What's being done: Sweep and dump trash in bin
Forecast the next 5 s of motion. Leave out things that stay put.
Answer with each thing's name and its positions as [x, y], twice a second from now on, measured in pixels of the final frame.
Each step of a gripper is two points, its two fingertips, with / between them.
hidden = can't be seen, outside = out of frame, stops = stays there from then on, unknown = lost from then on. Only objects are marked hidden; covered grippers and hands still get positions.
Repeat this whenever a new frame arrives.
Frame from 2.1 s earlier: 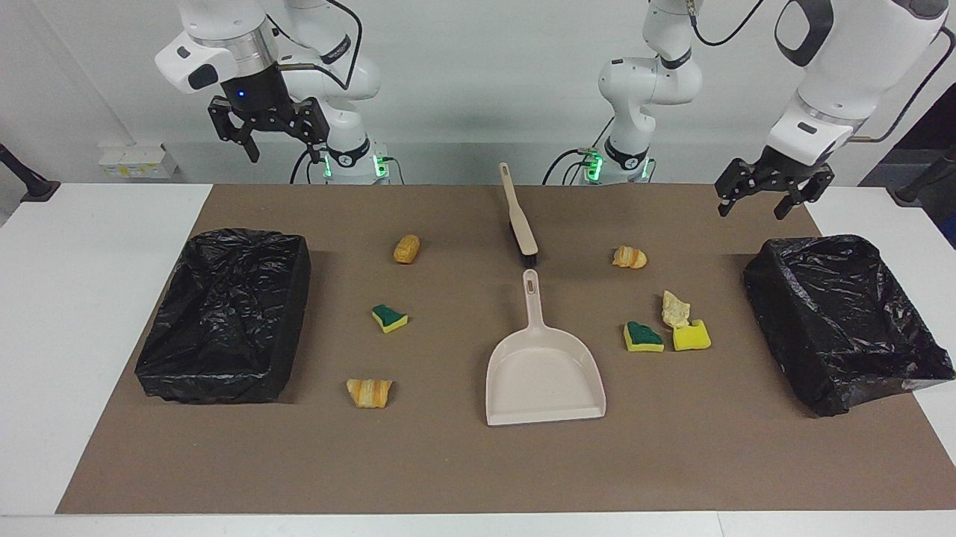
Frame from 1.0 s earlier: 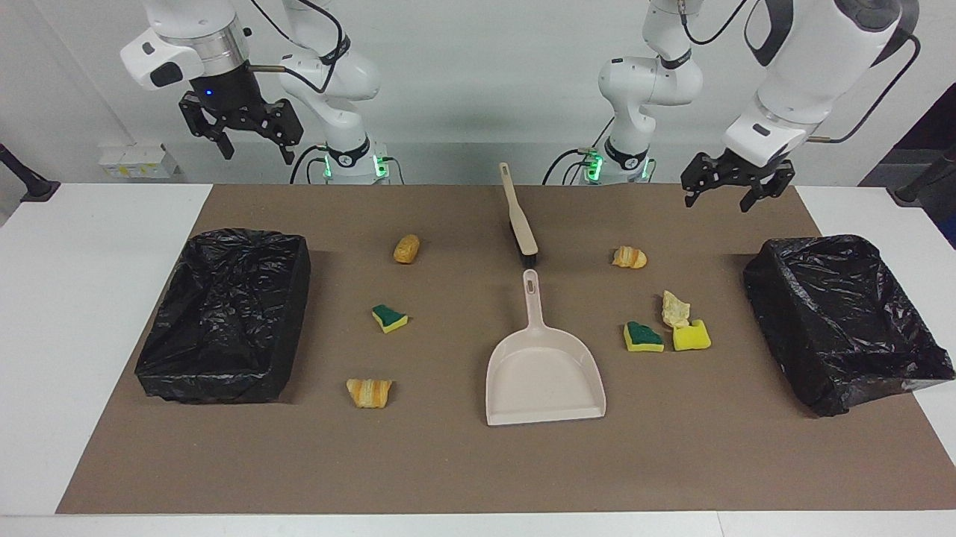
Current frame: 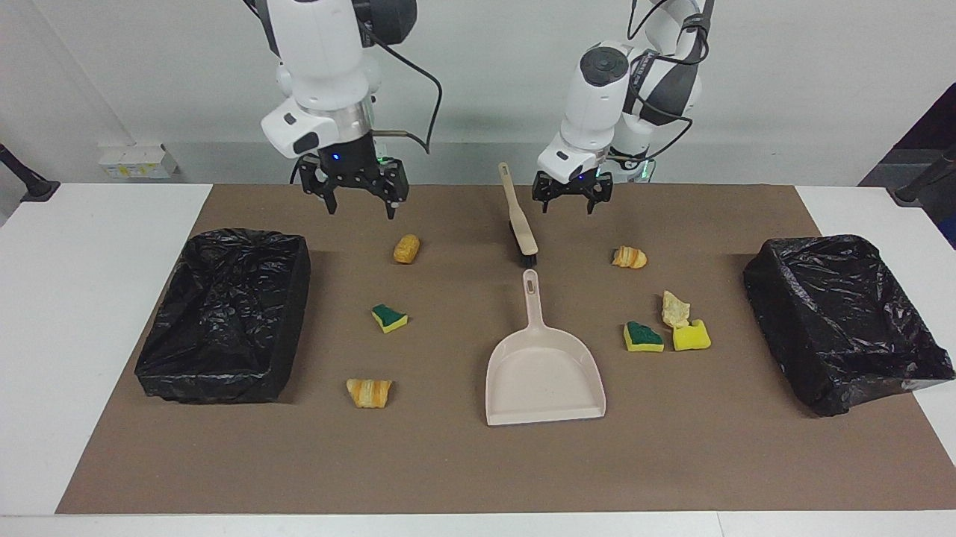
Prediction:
beige dustpan: [544, 367] [544, 367] [544, 367] [544, 367] [544, 367] [544, 367] [548, 368] [553, 367] [547, 354] [532, 322] [518, 310]
beige hand brush: [520, 219] [520, 219] [520, 219] hidden [520, 219] [520, 219] hidden hidden hidden [638, 267] [688, 296]
robot's left gripper: [548, 212]/[590, 212] [509, 204]/[546, 205] [495, 193]/[529, 196] [498, 195]/[525, 197] [500, 196]/[524, 198] [501, 197]/[523, 198] [505, 198]/[519, 199] [514, 196]/[524, 196] [553, 201]/[563, 201] [634, 230]/[646, 231] [709, 275]/[722, 277]
robot's right gripper: [334, 208]/[387, 213] [449, 267]/[498, 271] [504, 288]/[547, 288] [508, 307]/[549, 303] [506, 306]/[545, 301] [514, 306]/[538, 303] [521, 303]/[534, 301] [498, 304]/[511, 299] [483, 302]/[492, 293] [467, 296]/[469, 285] [460, 298]/[459, 286]

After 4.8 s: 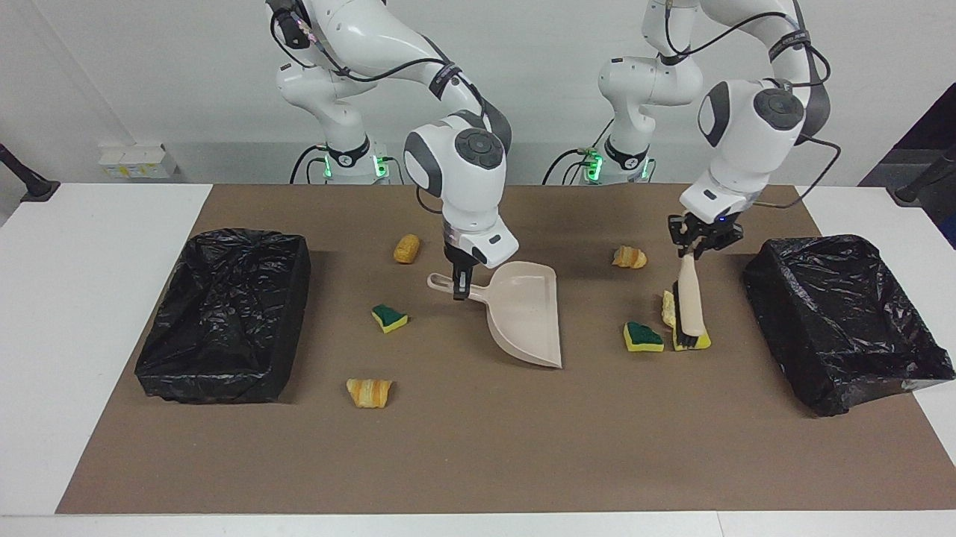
beige hand brush: [689, 295] [677, 304] [661, 316] [578, 298] [552, 282] [594, 263] [636, 248] [657, 232] [652, 232] [636, 254] [616, 280]
green and yellow sponge: [644, 337] [633, 334] [617, 330] [541, 304] [499, 297] [497, 303] [506, 304] [517, 304] stops
yellow sponge: [692, 337] [673, 335] [646, 331] [562, 311] [531, 297] [563, 297] [586, 300] [587, 300] [589, 299] [590, 298] [577, 304]
small striped croissant: [629, 258] [629, 258] [629, 258] [629, 258] [629, 258] [629, 258] [629, 258] [629, 258] [629, 258] [614, 266] [588, 281]
pale bread piece: [675, 310] [661, 305] [641, 297] [629, 300] [622, 301] [622, 301] [623, 301] [623, 301] [624, 301] [624, 301] [610, 311]
robot's left gripper: [690, 260]/[703, 262] [710, 282]/[722, 284] [646, 280]/[657, 282] [567, 262]/[577, 266] [533, 246]/[544, 249] [597, 224]/[608, 225] [628, 215]/[639, 214] [645, 199]/[655, 198] [634, 205]/[642, 201] [609, 234]/[617, 231] [598, 262]/[607, 259]
robot's right gripper: [459, 298]/[460, 286] [454, 301]/[453, 289] [447, 305]/[445, 293] [446, 309]/[444, 297] [449, 310]/[447, 298] [451, 309]/[449, 297] [463, 310]/[461, 299] [472, 309]/[471, 298] stops

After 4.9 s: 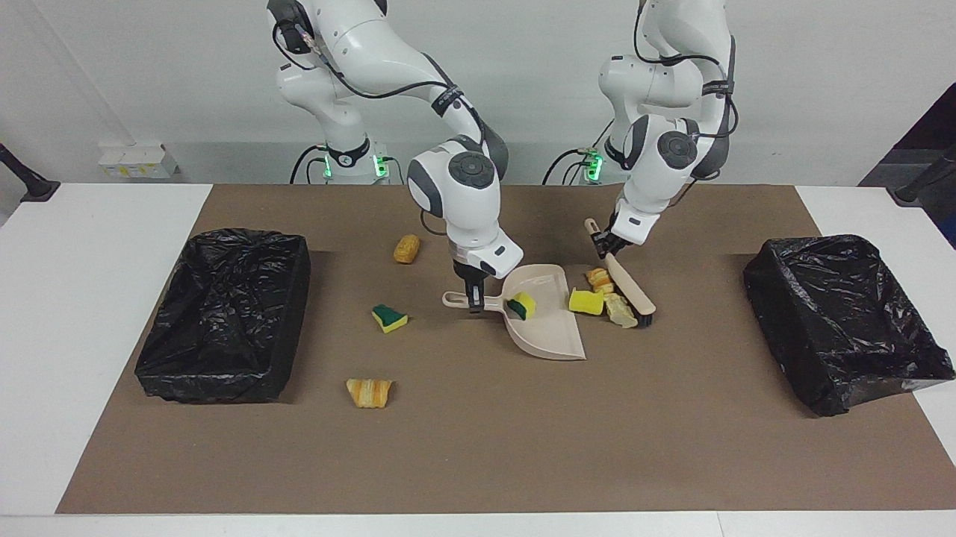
beige dustpan: [535, 312] [535, 312] [535, 312] [535, 315] [536, 317] [517, 318] [475, 302] [332, 282] [263, 279] [216, 281] [205, 282]
beige hand brush: [623, 279] [584, 285] [553, 281] [577, 278] [592, 273] [600, 263] [588, 257] [551, 243] [541, 238] stops
green and yellow sponge: [521, 306] [514, 308] [511, 309] [513, 311] [514, 313] [491, 312] [449, 295] [302, 278] [236, 274] [194, 274] [210, 285]
yellow sponge: [586, 303] [542, 311] [531, 303] [534, 303] [536, 304] [515, 303] [475, 285] [336, 271] [273, 271] [234, 274] [248, 282]
small striped croissant: [599, 280] [541, 286] [524, 286] [527, 290] [528, 293] [509, 291] [470, 273] [332, 256] [270, 254] [232, 257] [249, 268]
pale bread piece: [618, 310] [571, 317] [543, 324] [543, 329] [545, 331] [523, 333] [482, 317] [352, 294] [290, 293] [247, 299] [256, 308]
robot's left gripper: [601, 257]/[610, 254] [566, 263]/[575, 262] [532, 251]/[541, 251] [562, 251]/[571, 251] [584, 238]/[595, 236] [586, 232]/[597, 231] [558, 218]/[569, 218] [533, 216]/[543, 216] [532, 215]/[542, 215] [528, 216]/[547, 216] [548, 229]/[585, 227]
robot's right gripper: [475, 312]/[474, 300] [475, 312]/[474, 300] [475, 312]/[473, 300] [476, 314]/[475, 302] [475, 316]/[474, 304] [449, 310]/[450, 298] [364, 275]/[368, 263] [234, 264]/[240, 252] [152, 251]/[159, 239] [121, 247]/[129, 235] [141, 247]/[150, 235]

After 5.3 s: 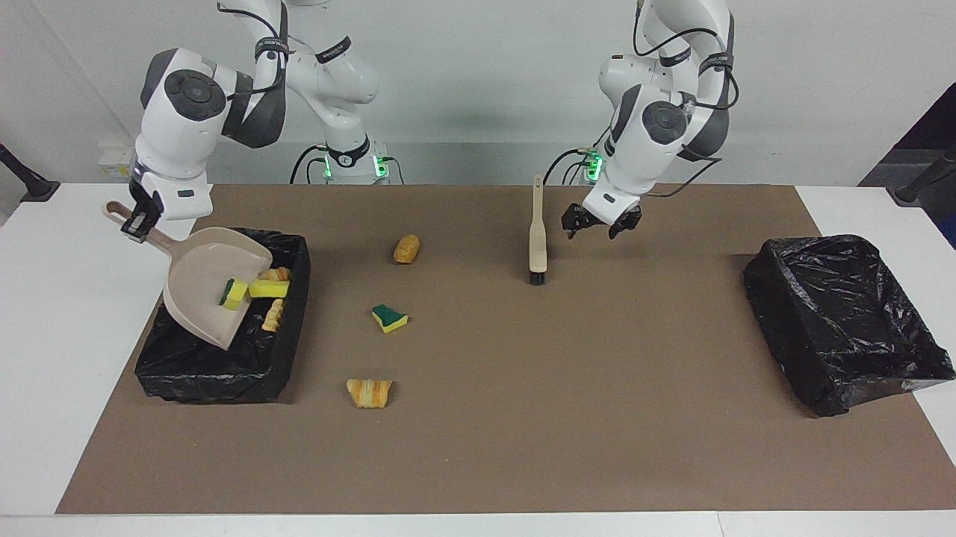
beige dustpan: [206, 282] [187, 267] [185, 259] [245, 281] [323, 309] [402, 334] [515, 343] [556, 347] [560, 344] [554, 346] [551, 348]
robot's left gripper: [594, 246]/[634, 247] [658, 254]/[703, 256] [712, 239]/[759, 240] [731, 215]/[779, 215] [726, 205]/[777, 205] [733, 219]/[783, 219] [725, 222]/[776, 224] [719, 223]/[770, 225] stops
robot's right gripper: [127, 229]/[136, 217] [111, 209]/[121, 197] [100, 190]/[112, 179] [190, 214]/[206, 207] [303, 231]/[320, 228] [433, 258]/[449, 259] [508, 273]/[522, 272] [537, 281]/[551, 279] [540, 280]/[553, 280] [538, 282]/[551, 282] [533, 284]/[552, 284]

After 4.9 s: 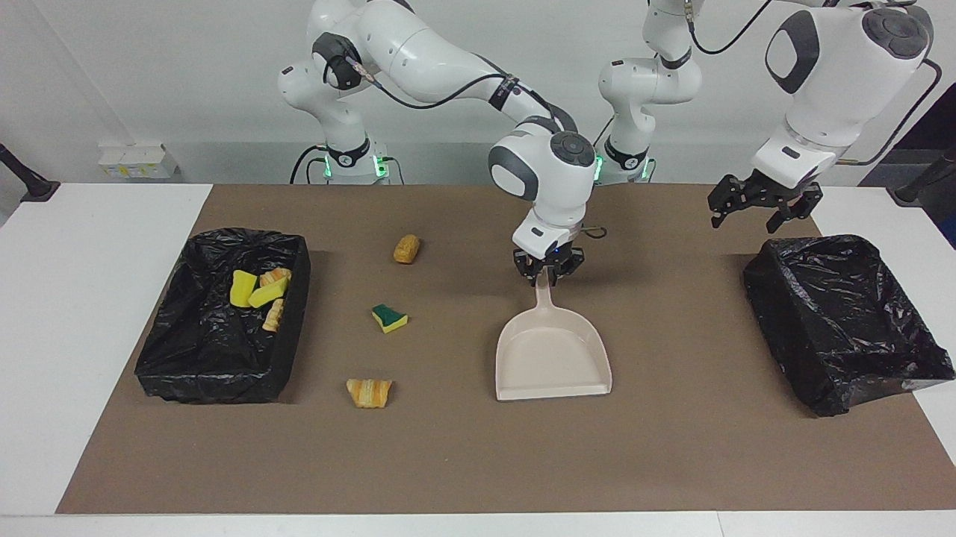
beige dustpan: [551, 348] [551, 348] [551, 348] [551, 348] [551, 348] [551, 348] [549, 348] [541, 348] [545, 353] [585, 374] [623, 362]
robot's left gripper: [718, 224]/[769, 228] [707, 232]/[756, 236] [638, 233]/[684, 240] [570, 243]/[613, 248] [532, 281]/[573, 284] [518, 281]/[553, 282] [524, 282]/[549, 283] [532, 285]/[546, 285] [580, 297]/[595, 301] [652, 310]/[665, 321] [714, 312]/[721, 326]
robot's right gripper: [534, 284]/[552, 284] [511, 276]/[548, 276] [424, 255]/[475, 262] [347, 192]/[401, 204] [314, 167]/[369, 175] [291, 177]/[346, 183] [285, 177]/[339, 182] [279, 174]/[334, 178] [264, 165]/[320, 170] [249, 168]/[306, 172] [280, 171]/[335, 175]

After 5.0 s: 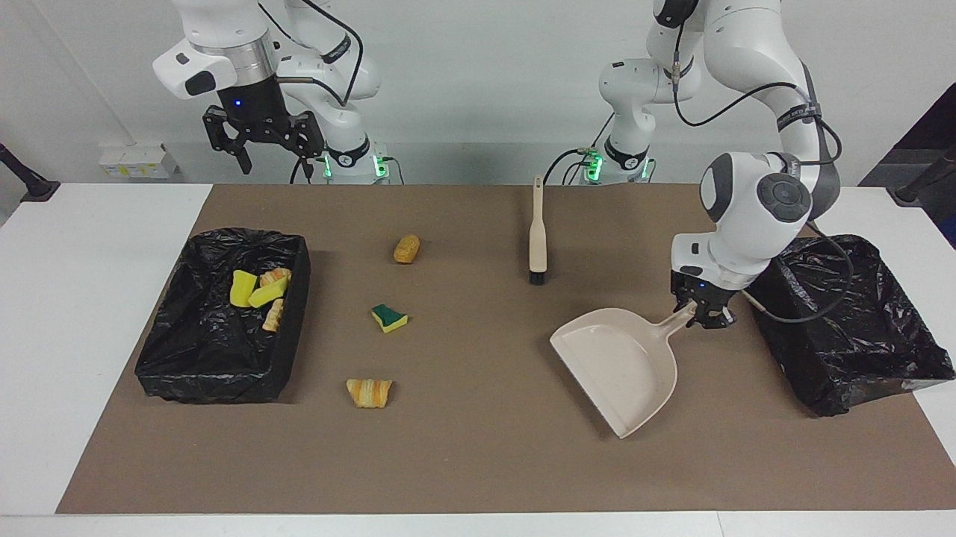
beige dustpan: [621, 364] [654, 326] [645, 315] [642, 313] [641, 313] [639, 313] [639, 313] [637, 314] [621, 314] [594, 313] [592, 313]
beige hand brush: [538, 236] [538, 236] [538, 236] [538, 236] [538, 236] [538, 236] [538, 236] [523, 232] [475, 221] [430, 215] [427, 215]
robot's left gripper: [712, 312]/[720, 326] [727, 308]/[731, 321] [715, 305]/[718, 317] [712, 302]/[715, 315] [710, 301]/[713, 314] [710, 301]/[713, 313] [708, 300]/[712, 313] [706, 300]/[710, 313] [699, 300]/[703, 312] [641, 283]/[646, 295] [608, 273]/[614, 284]
robot's right gripper: [277, 171]/[332, 175] [389, 167]/[439, 174] [489, 175]/[531, 182] [525, 198]/[561, 205] [515, 199]/[548, 204] [525, 200]/[551, 202] [536, 204]/[550, 204] [538, 204]/[548, 205] [493, 181]/[502, 184] [446, 188]/[451, 195] [444, 197]/[449, 204]

